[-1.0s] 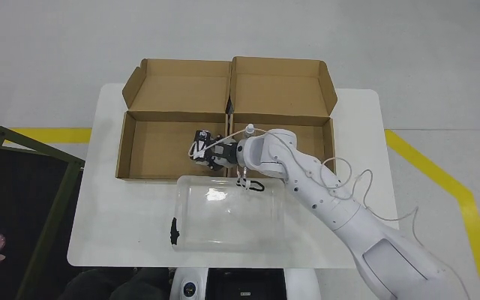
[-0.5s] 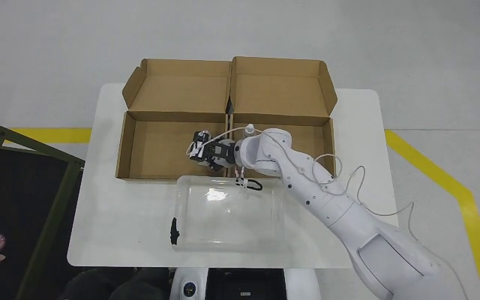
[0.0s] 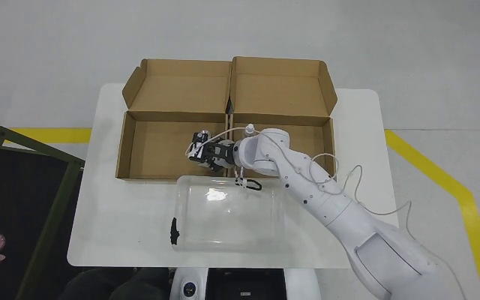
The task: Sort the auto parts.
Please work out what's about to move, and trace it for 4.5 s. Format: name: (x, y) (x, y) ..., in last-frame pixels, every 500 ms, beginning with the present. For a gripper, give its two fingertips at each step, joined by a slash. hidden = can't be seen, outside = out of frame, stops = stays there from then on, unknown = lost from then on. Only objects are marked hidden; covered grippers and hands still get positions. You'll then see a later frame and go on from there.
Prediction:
robot's right gripper: (200, 165)/(205, 144) (192, 159)/(197, 133) (193, 171)/(201, 134) (225, 180)/(239, 141) (260, 176)/(282, 140) (296, 182)/(333, 142) (319, 186)/(361, 152) stops

